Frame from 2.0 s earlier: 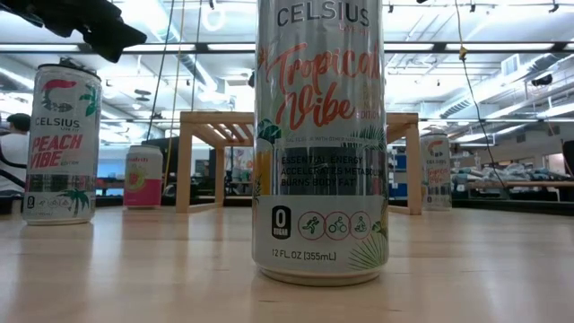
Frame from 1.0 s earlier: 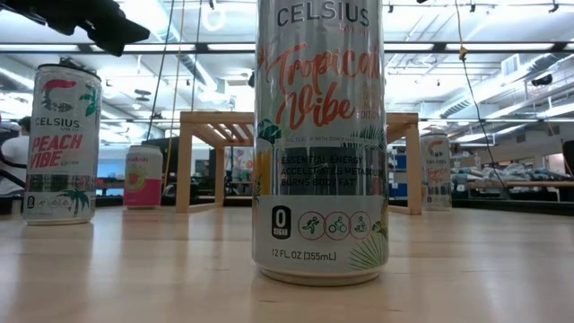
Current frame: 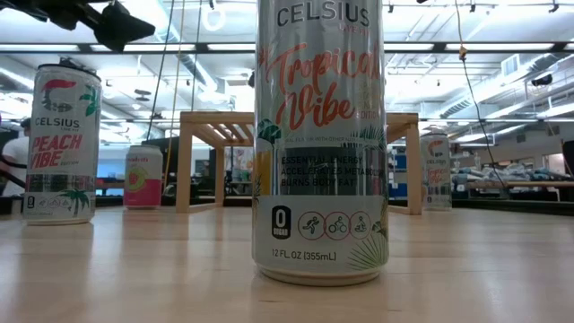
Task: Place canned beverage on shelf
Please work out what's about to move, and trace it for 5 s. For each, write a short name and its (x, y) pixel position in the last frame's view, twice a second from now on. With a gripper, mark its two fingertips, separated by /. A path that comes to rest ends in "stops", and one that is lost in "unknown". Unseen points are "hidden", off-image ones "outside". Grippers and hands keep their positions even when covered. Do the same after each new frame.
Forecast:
robot's left gripper: (154, 29)/outside (156, 21)/outside (145, 27)/outside (138, 49)/(102, 1) (118, 80)/(85, 41) (110, 90)/(78, 55) (102, 98)/(66, 65) (103, 108)/(64, 76) (95, 117)/(61, 88) (90, 120)/(60, 96) (98, 115)/(67, 90)

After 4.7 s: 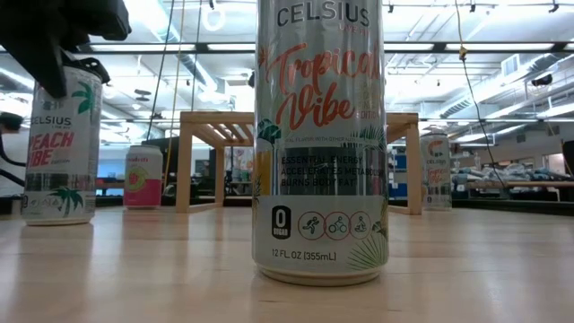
Celsius Peach Vibe can: (63, 145) (78, 142) (94, 139) (123, 123) (176, 63) (212, 47) (233, 47) (239, 50) stops
robot's left gripper: (89, 119)/(63, 98) (101, 115)/(73, 91) (109, 110)/(87, 89) (137, 98)/(121, 78) (175, 36)/(169, 13) (212, 30)/(211, 13) (235, 29)/(235, 14) (237, 33)/(239, 20) stops
robot's right gripper: outside outside outside outside outside outside outside outside/(380, 4) outside outside outside/(320, 6)

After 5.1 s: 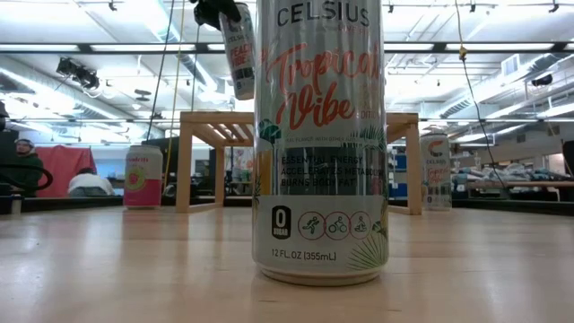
Celsius Peach Vibe can: (239, 51) (244, 47) (249, 44) (260, 35) (266, 30) (272, 25) stops
robot's left gripper: (237, 34)/(238, 21) (239, 31)/(240, 16) (245, 23)/(244, 6) (251, 16)/outside (253, 13)/outside (256, 9)/outside (256, 10)/outside (257, 8)/outside (258, 7)/outside (257, 14)/outside (255, 17)/(256, 0)
robot's right gripper: outside/(318, 8) (295, 9)/(303, 37) (263, 11)/(275, 28) (253, 13)/(268, 29) (253, 17)/(270, 34) (252, 19)/(267, 37) (254, 20)/(264, 32) stops

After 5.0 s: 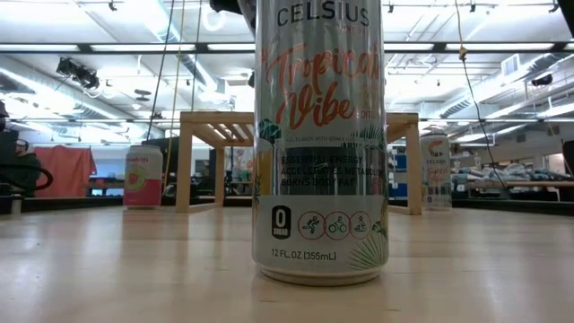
robot's left gripper: (255, 17)/(256, 0) (253, 20)/outside (257, 15)/outside (265, 4)/outside outside outside stops
robot's right gripper: (255, 22)/(265, 32) (257, 26)/(270, 35) (271, 24)/(283, 32) (295, 6)/(306, 16) outside/(326, 6) outside/(340, 11) (321, 22)/(326, 36) (314, 47)/(322, 61) (318, 37)/(325, 52) (317, 42)/(325, 56) (317, 64)/(327, 76)

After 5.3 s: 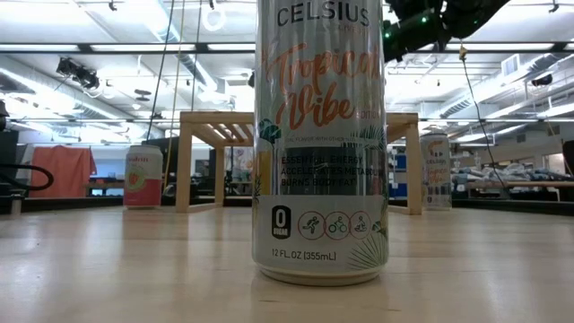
robot's right gripper: (317, 67)/(327, 79) (319, 75)/(331, 85) (318, 74)/(330, 85) (317, 69)/(329, 81) (323, 67)/(336, 78) (333, 60)/(345, 73) (347, 41)/(354, 60) (348, 61)/(351, 70) (346, 73)/(346, 74) (344, 72)/(344, 72) (331, 80)/(331, 80)

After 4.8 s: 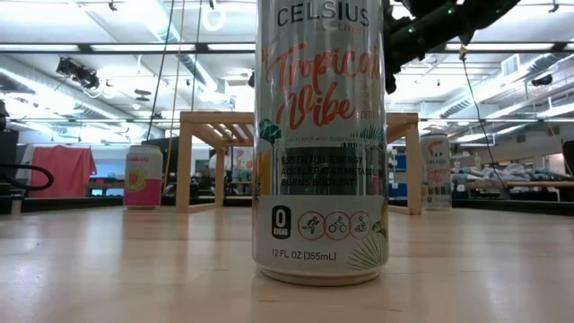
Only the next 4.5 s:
robot's right gripper: (336, 82)/(336, 82) (331, 84)/(331, 84) (332, 96)/(332, 96) (335, 102)/(335, 102) (336, 104)/(336, 104) (342, 101)/(342, 101) (345, 105)/(345, 105) (342, 107)/(343, 107) (338, 101)/(338, 102) (336, 97)/(337, 97)

